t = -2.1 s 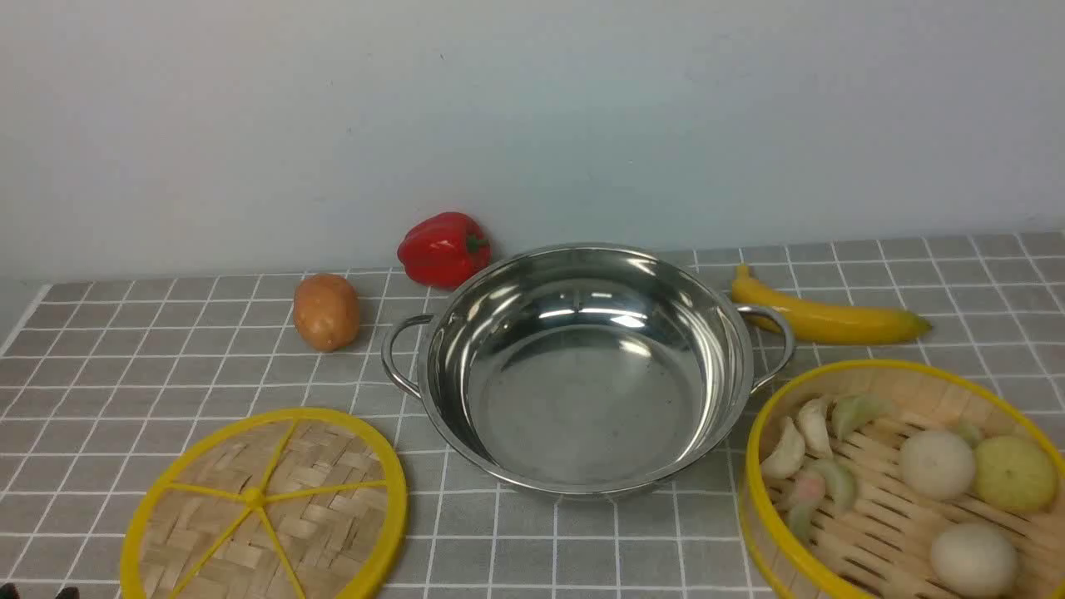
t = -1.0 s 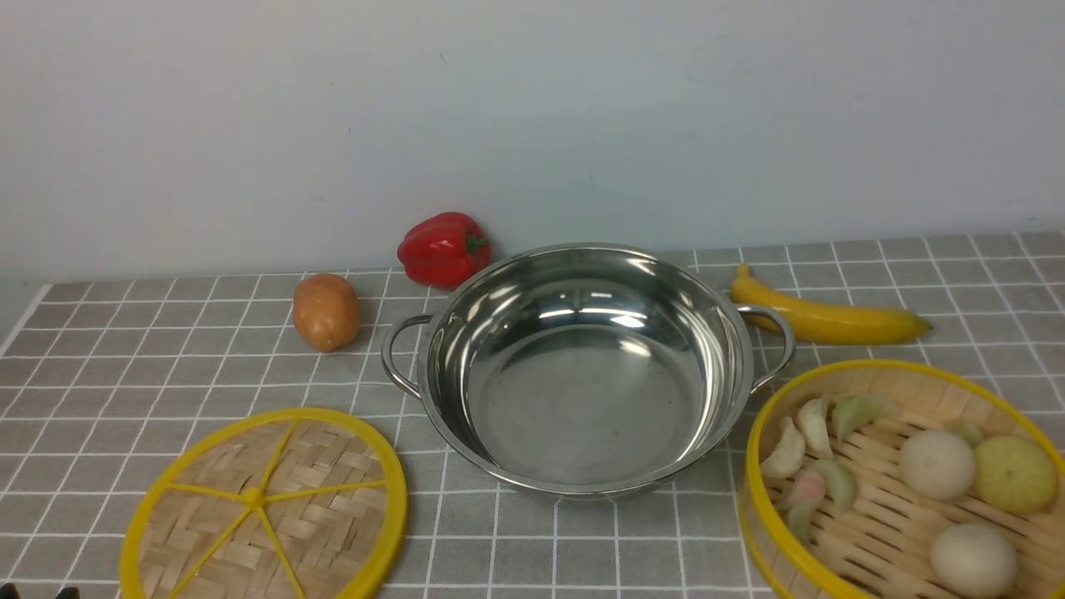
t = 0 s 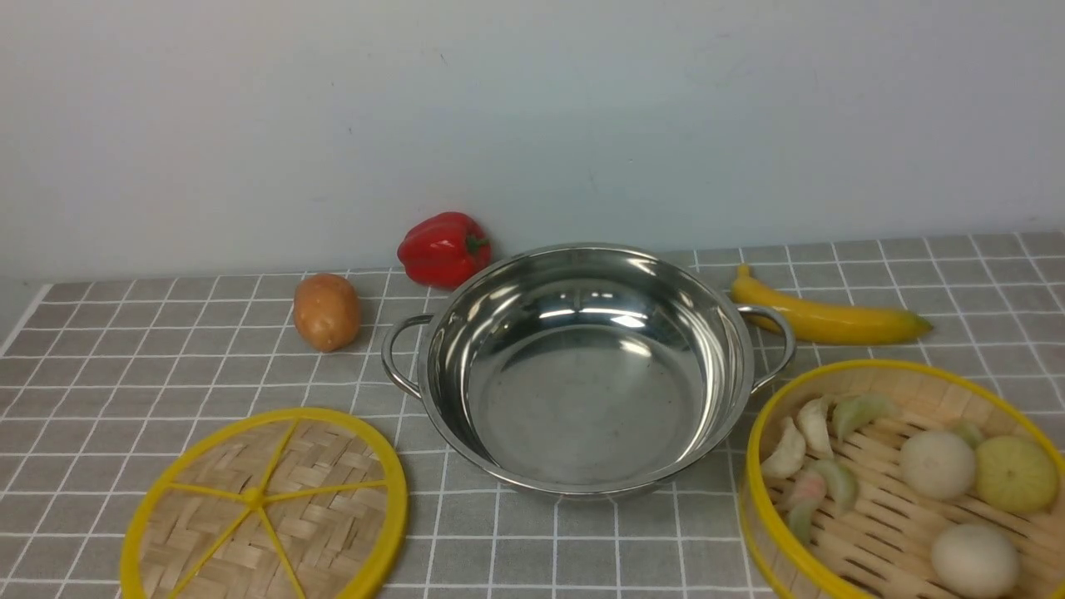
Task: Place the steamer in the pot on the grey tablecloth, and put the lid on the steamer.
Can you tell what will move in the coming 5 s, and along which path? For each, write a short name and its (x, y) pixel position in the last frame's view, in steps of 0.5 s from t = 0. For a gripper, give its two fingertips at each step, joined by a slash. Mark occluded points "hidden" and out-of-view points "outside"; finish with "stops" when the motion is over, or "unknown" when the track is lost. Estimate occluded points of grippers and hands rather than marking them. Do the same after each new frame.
bamboo steamer with food: (910, 491) (910, 491) (910, 491) (910, 491) (910, 491) (910, 491) (934, 503) (945, 374) (668, 288) (579, 304) (583, 354)
robot's left gripper: outside outside (11, 494)/(59, 481) (120, 477)/(163, 479) (155, 478)/(194, 482) (156, 475)/(195, 478) stops
robot's right gripper: outside outside outside outside outside (1061, 553)/outside outside outside (792, 237)/(801, 236) (695, 285)/(703, 284) (692, 324)/(700, 323)

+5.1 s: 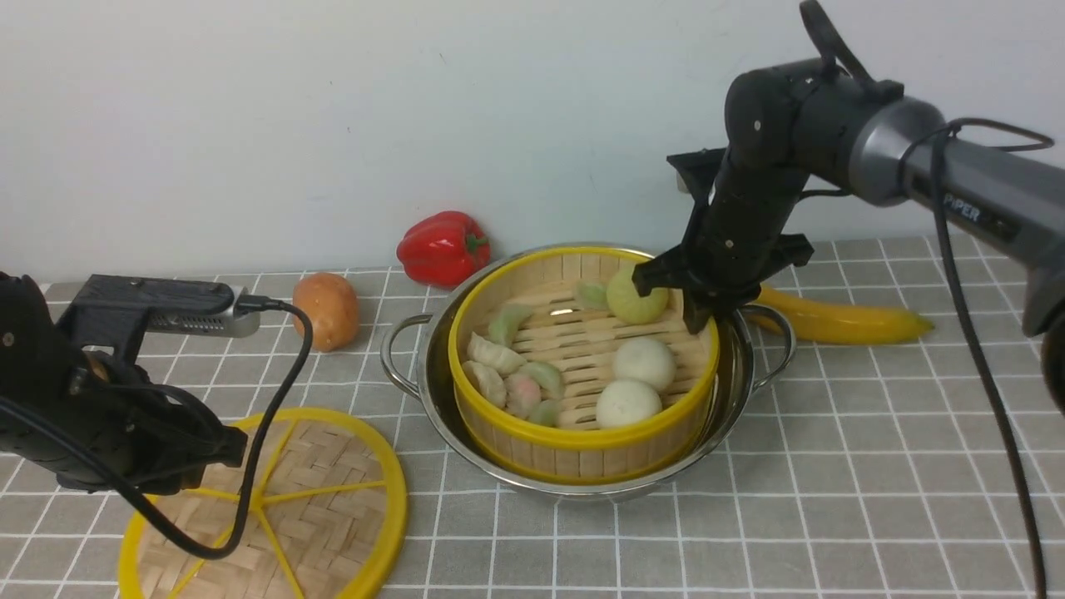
yellow-rimmed woven lid: (263, 513) (263, 513) (263, 513) (263, 513) (225, 464) (215, 324) (480, 304) (573, 343) (579, 349) (583, 346) (584, 338)
robot's left gripper: (160, 469)/(198, 472) (163, 467)/(202, 470) (193, 476)/(231, 476) (232, 496)/(266, 494) (248, 501)/(271, 500) (156, 248)/(178, 251) (516, 284)/(531, 292) (567, 310)/(581, 320) (576, 310)/(591, 319) (583, 304)/(597, 313) (583, 300)/(597, 309)
robot's right gripper: (691, 323)/(699, 322) (658, 327)/(694, 324) (650, 216)/(697, 212) outside outside outside outside outside stops

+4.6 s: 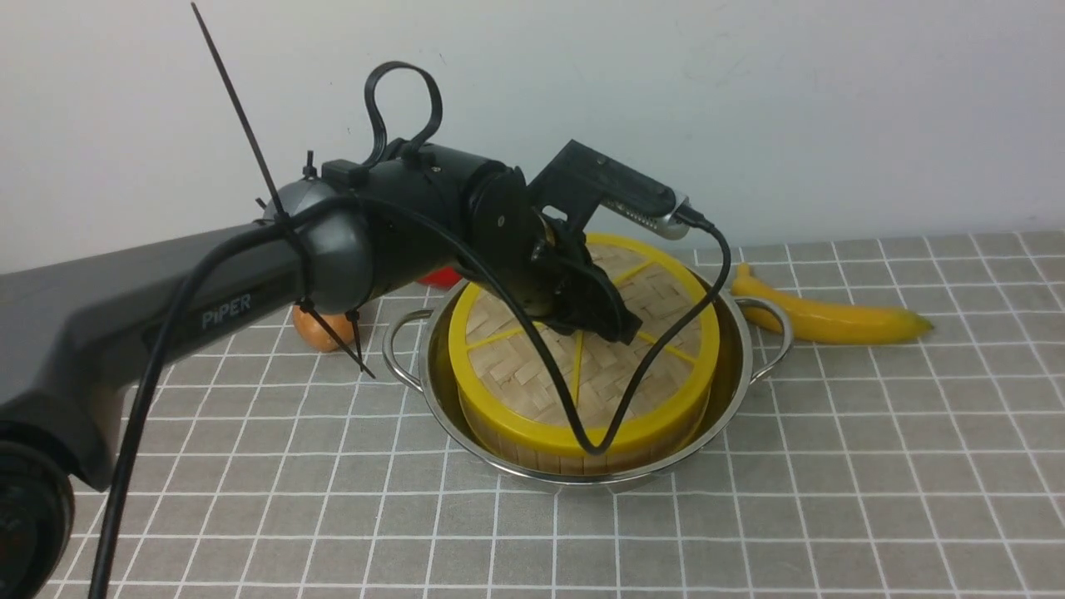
robot's left gripper: (583, 304)/(597, 312) (583, 295)/(598, 303) (587, 298)/(601, 307) (589, 300)/(603, 309) (592, 300)/(606, 308) (578, 291)/(611, 311) (487, 152)/(544, 191) (249, 155)/(249, 155) (154, 467)/(154, 467) (169, 563)/(171, 565) (30, 541)/(35, 543)

